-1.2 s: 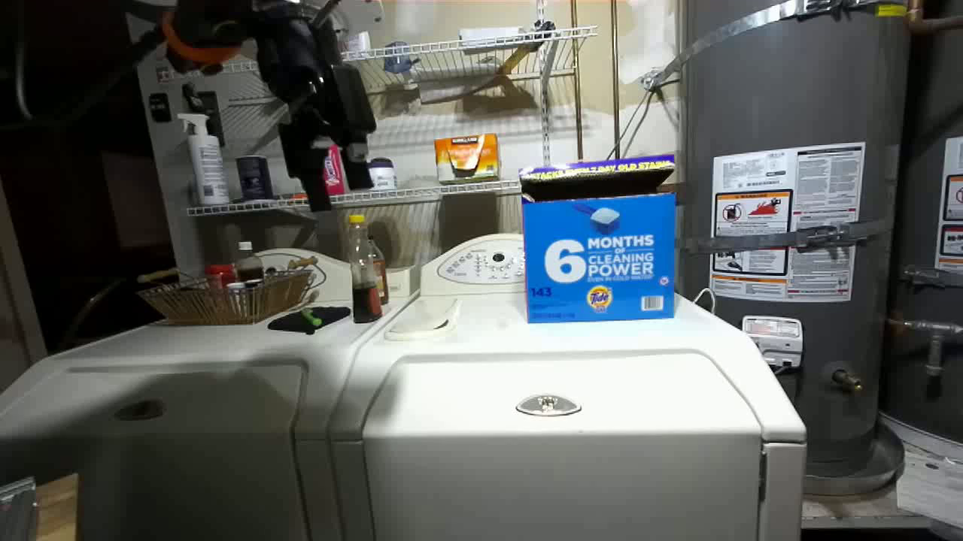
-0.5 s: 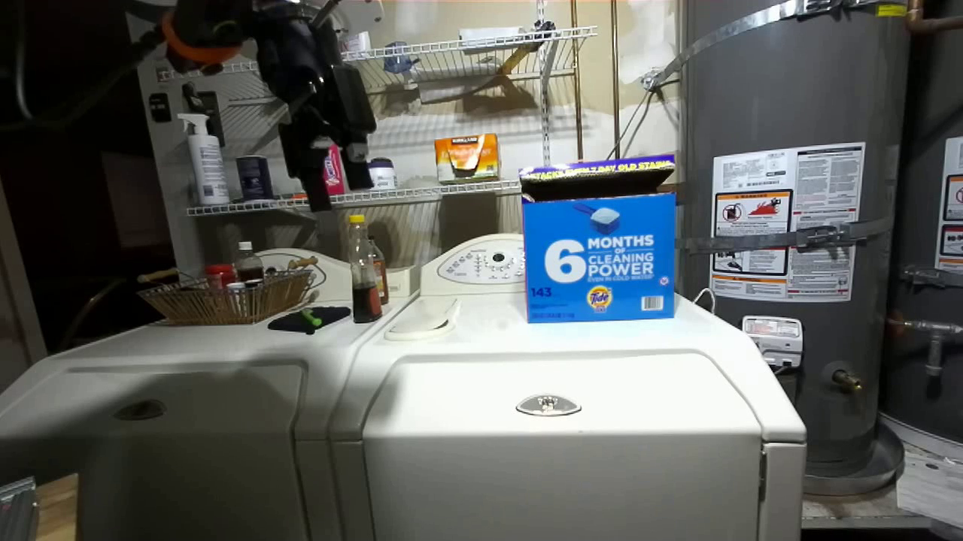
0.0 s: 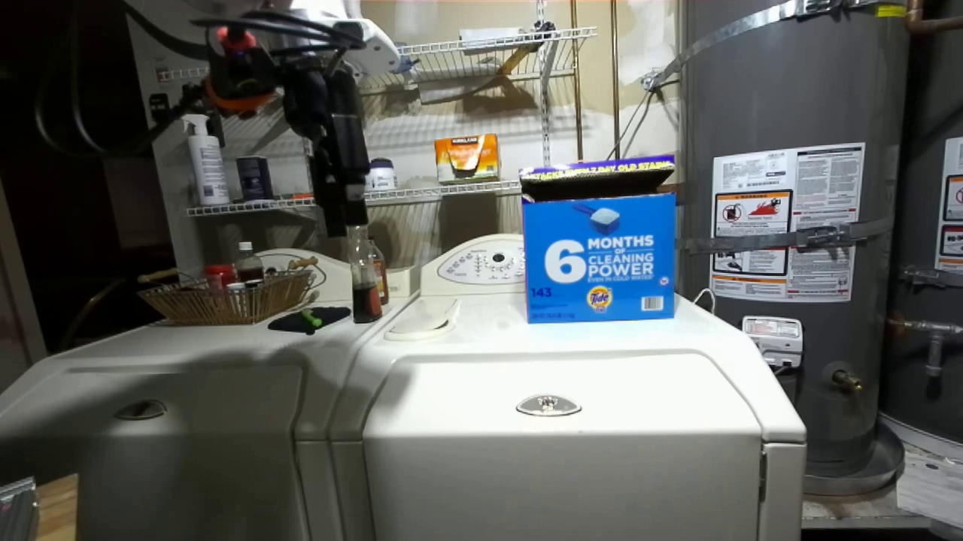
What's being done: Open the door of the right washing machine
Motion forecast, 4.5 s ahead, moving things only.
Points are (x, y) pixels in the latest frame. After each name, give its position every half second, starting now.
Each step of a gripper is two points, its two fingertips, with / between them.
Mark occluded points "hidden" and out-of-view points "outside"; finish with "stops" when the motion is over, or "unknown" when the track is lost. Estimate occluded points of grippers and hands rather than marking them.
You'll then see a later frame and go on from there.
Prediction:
white washing machine door: (561, 466) (561, 466) (561, 466) (561, 466) (561, 466) (561, 466) (560, 468) (555, 480) (598, 500) (688, 503)
gripper: (358, 226)/(341, 237) (388, 310)/(390, 304) (430, 349)/(437, 336) (444, 352)/(449, 338) (440, 374)/(447, 356) (444, 380)/(454, 358) (446, 388)/(454, 367) (464, 415)/(464, 399) (522, 450)/(509, 436) (494, 439)/(493, 422)

